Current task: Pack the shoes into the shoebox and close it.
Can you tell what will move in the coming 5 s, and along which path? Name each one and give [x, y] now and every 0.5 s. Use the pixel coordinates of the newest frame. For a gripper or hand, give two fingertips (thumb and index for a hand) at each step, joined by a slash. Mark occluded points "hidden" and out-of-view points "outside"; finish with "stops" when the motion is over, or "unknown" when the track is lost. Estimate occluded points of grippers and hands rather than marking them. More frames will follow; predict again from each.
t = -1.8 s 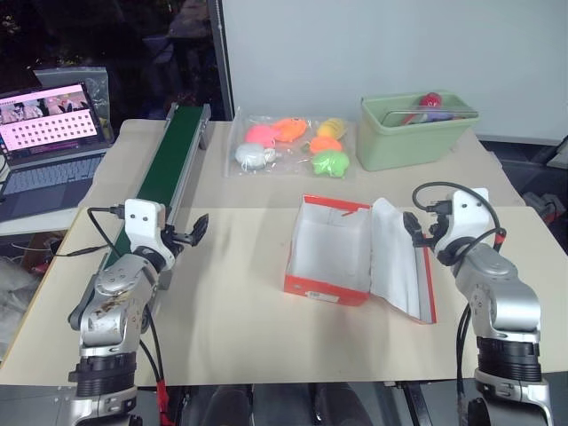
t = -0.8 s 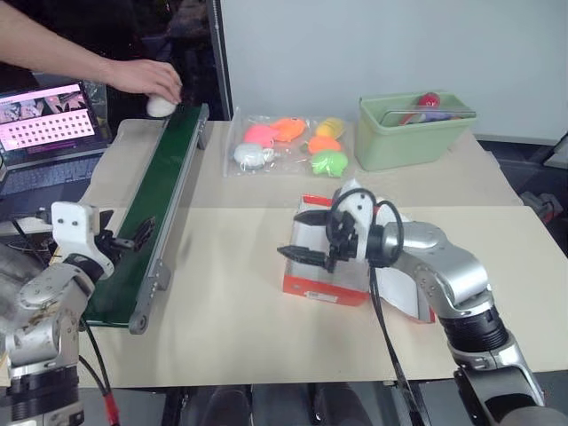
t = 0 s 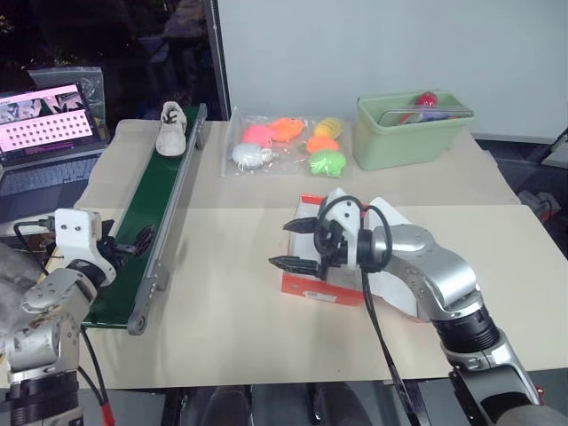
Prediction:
white sneaker with black sole: [171, 130] [162, 154] [149, 185] [143, 207] [143, 216] [150, 201] [212, 179] [264, 170] [283, 173] [285, 170] [303, 156]
left gripper: [154, 225]/[114, 220] [148, 211]/[106, 208] [153, 209]/[112, 203] [150, 228]/[117, 219] [147, 234]/[123, 225] [154, 216]/[133, 210] [211, 197]/[194, 192] [260, 190]/[245, 184] [279, 194]/[266, 186] [284, 191]/[272, 185] [287, 195]/[271, 184]
right gripper: [268, 260]/[282, 227] [266, 259]/[281, 226] [270, 254]/[286, 222] [272, 251]/[288, 220] [274, 247]/[292, 216] [275, 242]/[295, 213] [281, 193]/[296, 192] [276, 166]/[290, 183] [270, 170]/[281, 183] [273, 170]/[280, 180] [294, 155]/[301, 166]

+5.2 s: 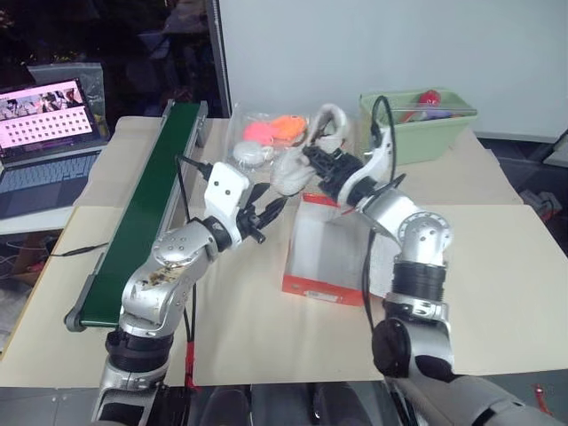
white sneaker with black sole: [310, 151] [338, 190] [356, 241] [348, 251] [336, 252] [329, 254] stops
white sneaker with loose brown laces: hidden hidden hidden hidden hidden hidden [121, 96] [173, 121] [166, 143] [159, 169] [153, 195]
left gripper: [288, 197]/[270, 184] [288, 244]/[277, 225] [289, 254]/[280, 233] [290, 251]/[280, 231] [278, 237]/[267, 219] [230, 211]/[207, 199] [165, 203]/[125, 199] [161, 220]/[121, 215] [163, 227]/[124, 221] [161, 229]/[126, 221] [160, 230]/[129, 222]
right gripper: [303, 149]/[310, 160] [331, 189]/[338, 185] [347, 237]/[354, 229] [335, 243]/[345, 230] [316, 216]/[335, 201] [295, 203]/[320, 188] [276, 240]/[298, 217] [268, 264]/[287, 232] [268, 261]/[288, 231] [271, 259]/[291, 230] [273, 257]/[294, 228]
human hand: outside outside outside outside outside outside [94, 74]/[114, 87] [71, 71]/[87, 60] outside outside outside

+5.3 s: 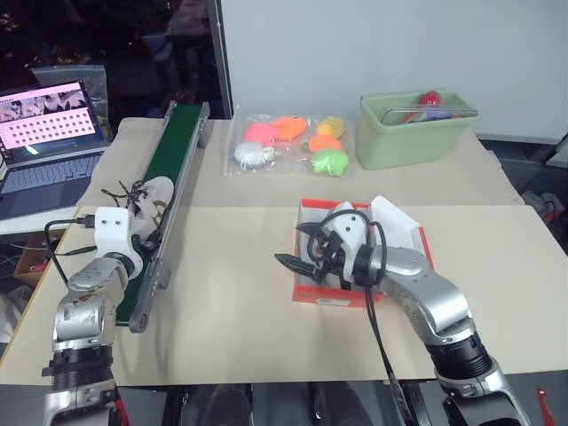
white sneaker with black sole: [329, 254] [329, 254] [329, 254] [329, 254] [329, 254] [329, 254] [329, 254] [334, 255] [344, 260] [352, 264] [360, 264]
white sneaker with loose brown laces: [149, 211] [205, 193] [274, 171] [281, 163] [288, 163] [304, 188] [319, 224] [317, 244] [323, 255] [328, 263] [337, 261]
red shoebox with hinged lid: [362, 254] [362, 254] [362, 254] [362, 254] [362, 254] [363, 254] [364, 255] [365, 255] [368, 258] [371, 261] [378, 263]
left gripper: [159, 232]/[130, 222] [209, 219]/[183, 208] [272, 203]/[248, 193] [281, 196]/[256, 185] [284, 197]/[260, 183] [287, 223]/[263, 196] [288, 244]/[265, 207] [287, 242]/[263, 205] [287, 238]/[263, 201] [288, 234]/[264, 198] [291, 234]/[266, 198]
right gripper: [274, 256]/[296, 227] [275, 220]/[293, 213] [276, 175]/[289, 196] [278, 167]/[289, 184] [282, 167]/[291, 179] [302, 192]/[310, 195] [320, 226]/[328, 221] [317, 249]/[325, 239] [323, 260]/[319, 235] [328, 268]/[314, 226] [338, 262]/[331, 223]

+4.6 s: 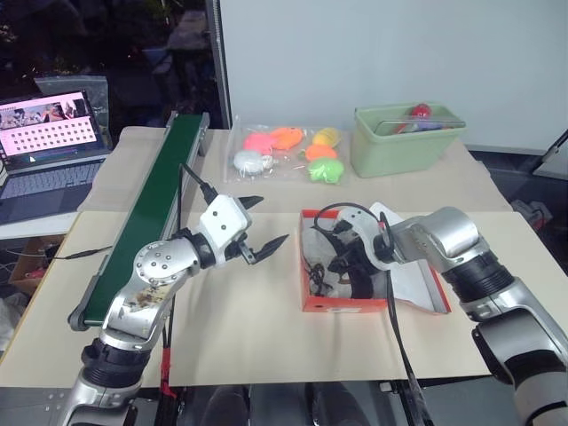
white sneaker with black sole: [351, 264] [362, 264] [362, 261] [359, 257] [356, 253] [353, 253] [344, 250] [336, 246] [338, 247] [343, 246] [342, 244]
white sneaker with loose brown laces: [328, 263] [339, 261] [337, 260] [334, 258] [331, 255] [327, 253] [318, 254] [311, 255] [312, 255] [319, 256] [319, 252]
red shoebox with hinged lid: [370, 261] [380, 264] [376, 258] [371, 255] [373, 253] [369, 254] [360, 253] [349, 249] [349, 247] [355, 248] [356, 247]
left gripper: [289, 234]/[264, 198] [292, 234]/[266, 198] [293, 233]/[267, 198] [296, 236]/[269, 200] [298, 234]/[272, 198] [299, 234]/[275, 197] [301, 232]/[277, 195] [300, 234]/[276, 198] [300, 235]/[276, 199] [301, 234]/[277, 197] [295, 231]/[269, 196]
right gripper: [328, 268]/[313, 226] [341, 261]/[335, 222] [339, 264]/[319, 222] [318, 263]/[313, 224] [322, 240]/[325, 214] [328, 233]/[334, 213] [314, 231]/[320, 216] [296, 236]/[301, 221] [296, 238]/[300, 224] [296, 239]/[303, 223] [314, 195]/[322, 194]

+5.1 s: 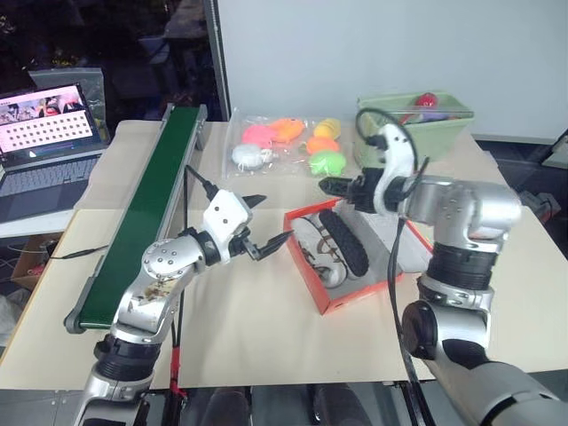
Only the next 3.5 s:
white sneaker with black sole: [341, 243] [339, 243] [343, 244] [335, 240] [330, 231] hidden hidden hidden
red shoebox with hinged lid: [356, 247] [354, 246] [357, 247] [349, 241] [355, 222] [327, 237] [322, 240] [324, 241]
left gripper: [294, 231]/[267, 196] [291, 256]/[266, 221] [293, 261]/[269, 225] [295, 256]/[271, 221] [293, 255]/[269, 218] [291, 252]/[267, 215] [289, 250]/[265, 214] [288, 248]/[263, 213]
right gripper: [319, 184]/[327, 186] [413, 261]/[421, 264] [425, 305]/[433, 318] [398, 267]/[404, 267] [405, 240]/[413, 230] [367, 226]/[375, 222] [334, 231]/[341, 227] [311, 233]/[315, 225]

